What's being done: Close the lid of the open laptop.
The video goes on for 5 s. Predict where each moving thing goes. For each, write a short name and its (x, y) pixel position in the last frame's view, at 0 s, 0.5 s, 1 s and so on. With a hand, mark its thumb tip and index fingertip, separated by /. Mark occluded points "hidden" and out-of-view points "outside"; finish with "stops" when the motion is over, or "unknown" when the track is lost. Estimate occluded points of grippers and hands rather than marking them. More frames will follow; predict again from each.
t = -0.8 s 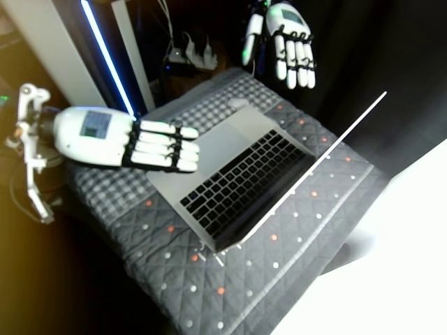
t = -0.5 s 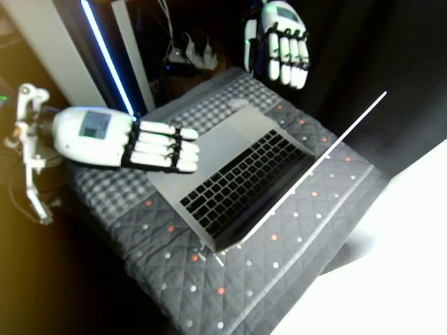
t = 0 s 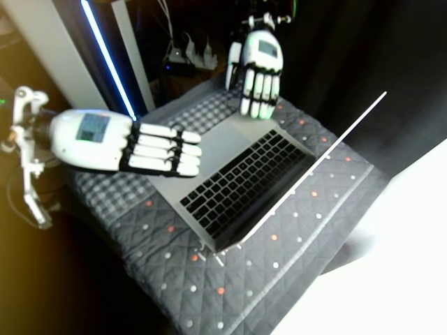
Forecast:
silver laptop: (243, 174) (243, 174) (243, 174) (243, 174) (243, 174) (244, 165) (237, 158) (231, 159) (230, 167) (230, 172) (230, 172)
left robot hand: (182, 160)/(201, 139) (191, 163)/(209, 134) (223, 172)/(247, 101) (269, 148)/(313, 86) (274, 216)/(338, 184) (246, 190)/(287, 150) (217, 162)/(238, 121) (193, 158)/(209, 122) (176, 173)/(191, 138) (172, 178)/(185, 144) (184, 149)/(205, 117)
right robot hand: (228, 89)/(244, 114) (225, 93)/(242, 119) (224, 94)/(243, 121) (225, 95)/(243, 121) (225, 97)/(242, 121) (224, 94)/(243, 120) (225, 90)/(244, 117) (248, 72)/(266, 85) (271, 53)/(292, 45) (274, 47)/(297, 31) (277, 38)/(312, 31)

